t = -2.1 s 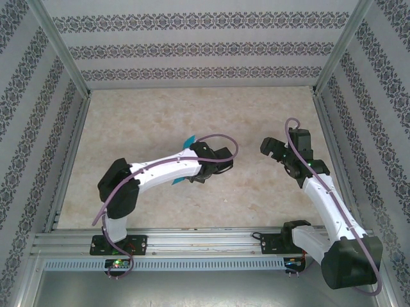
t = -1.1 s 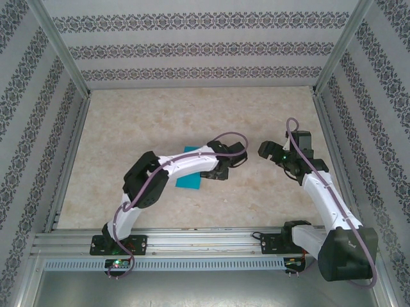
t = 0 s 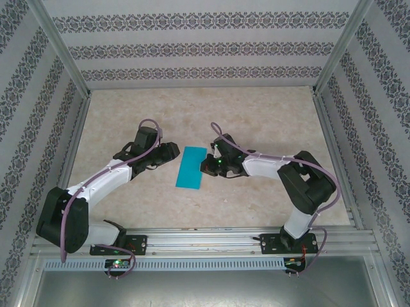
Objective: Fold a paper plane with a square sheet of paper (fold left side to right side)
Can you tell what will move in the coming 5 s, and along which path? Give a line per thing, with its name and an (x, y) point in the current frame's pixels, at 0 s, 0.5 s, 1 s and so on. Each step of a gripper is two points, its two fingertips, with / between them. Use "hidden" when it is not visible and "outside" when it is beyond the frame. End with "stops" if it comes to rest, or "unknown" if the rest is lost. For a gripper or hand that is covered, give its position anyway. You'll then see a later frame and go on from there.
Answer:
teal paper sheet: (192, 168) (193, 168) (198, 168) (208, 169) stops
robot's left gripper: (170, 154)/(178, 151) (170, 157)/(178, 155) (178, 170)/(184, 167) (190, 174)/(196, 171) (194, 175)/(199, 172) (196, 175)/(201, 172) (199, 174)/(205, 172) (199, 172)/(206, 169) (201, 172)/(202, 171) stops
robot's right gripper: (201, 170)/(201, 170) (200, 173)/(200, 173) (208, 172)/(209, 172) (218, 173)/(219, 173) (218, 173)/(219, 173) (218, 173)/(219, 173) (218, 173)/(219, 173) (218, 173)/(219, 173) (218, 173)/(219, 173) (219, 165)/(227, 166) (213, 180)/(225, 172)

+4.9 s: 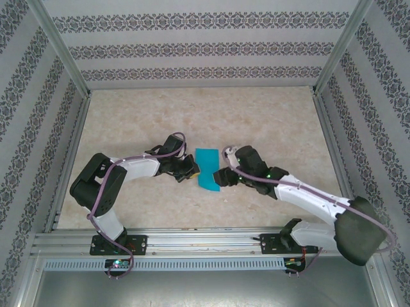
robot's left gripper: (199, 174)/(199, 173) (200, 174)/(200, 174) (199, 175)/(199, 175) (199, 175)/(199, 175) (194, 173)/(199, 169) (193, 159)/(196, 158) (206, 161)/(207, 161) (207, 168)/(207, 168) stops
robot's right gripper: (216, 174)/(227, 169) (210, 195)/(221, 180) (202, 190)/(210, 178) (202, 186)/(207, 180) (205, 184)/(205, 184) (207, 184)/(207, 183) (204, 185)/(205, 185) (207, 184)/(207, 184) (211, 182)/(211, 182) stops

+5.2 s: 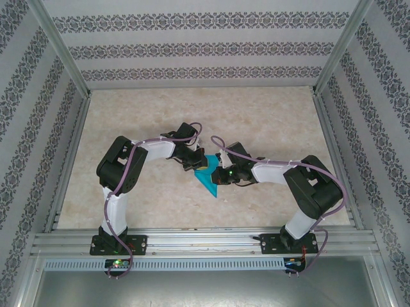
robot's left gripper: (207, 168)/(207, 168) (207, 168)/(207, 168) (207, 168)/(207, 168) (206, 168)/(207, 168) (203, 162)/(208, 160) (199, 165)/(200, 164) (209, 178)/(209, 178) (207, 181)/(208, 180) stops
robot's right gripper: (212, 180)/(212, 180) (213, 180)/(213, 180) (213, 180)/(213, 180) (213, 180)/(213, 180) (213, 180)/(213, 180) (212, 181)/(213, 181) (212, 181)/(212, 181) (212, 181)/(212, 181) (212, 181)/(212, 181) (212, 181)/(212, 181) (213, 174)/(218, 175)

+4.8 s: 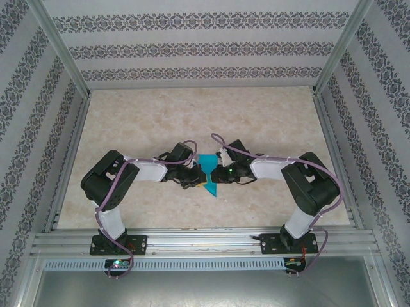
robot's left gripper: (206, 183)/(207, 183) (206, 183)/(207, 183) (206, 183)/(207, 183) (206, 183)/(207, 183) (206, 183)/(207, 183) (206, 183)/(207, 183) (205, 183)/(207, 182) (206, 181)/(207, 181) (208, 187)/(208, 187) (207, 186)/(207, 186) (195, 175)/(195, 175)
robot's right gripper: (212, 180)/(215, 180) (216, 175)/(217, 175) (211, 191)/(211, 191) stops

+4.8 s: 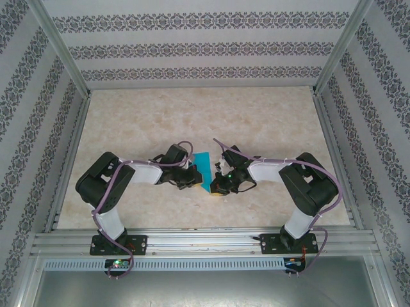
robot's left gripper: (202, 182)/(202, 182) (192, 170)/(192, 170) (199, 176)/(199, 176) (200, 176)/(200, 176) (199, 176)/(200, 176) (191, 172)/(191, 172) (182, 165)/(183, 165) (197, 176)/(197, 176) stops
robot's right gripper: (211, 194)/(211, 194) (212, 193)/(212, 194) (206, 180)/(206, 180) (206, 181)/(206, 181) (207, 183)/(207, 183) (208, 183)/(208, 183) (208, 183)/(209, 183) (208, 184)/(209, 184) (209, 183)/(209, 184) (205, 182)/(205, 183) (203, 181)/(204, 181)

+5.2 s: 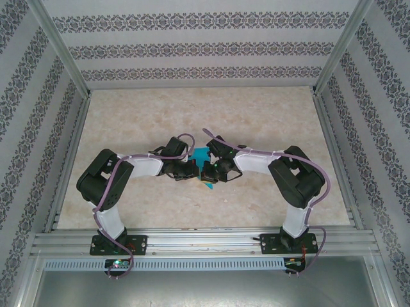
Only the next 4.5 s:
robot's left gripper: (198, 176)/(198, 176) (198, 176)/(199, 176) (199, 176)/(199, 176) (199, 176)/(199, 176) (200, 176)/(201, 176) (196, 166)/(202, 165) (179, 161)/(186, 159) (183, 163)/(190, 160) (189, 164)/(195, 160) (195, 160)/(198, 158)
robot's right gripper: (203, 181)/(203, 181) (204, 182)/(204, 182) (209, 185)/(209, 185) (212, 187)/(212, 187) (220, 189)/(220, 189) (216, 171)/(225, 172) (208, 168)/(216, 168) (210, 168)/(210, 168) (211, 166)/(211, 166) (211, 166)/(218, 166)

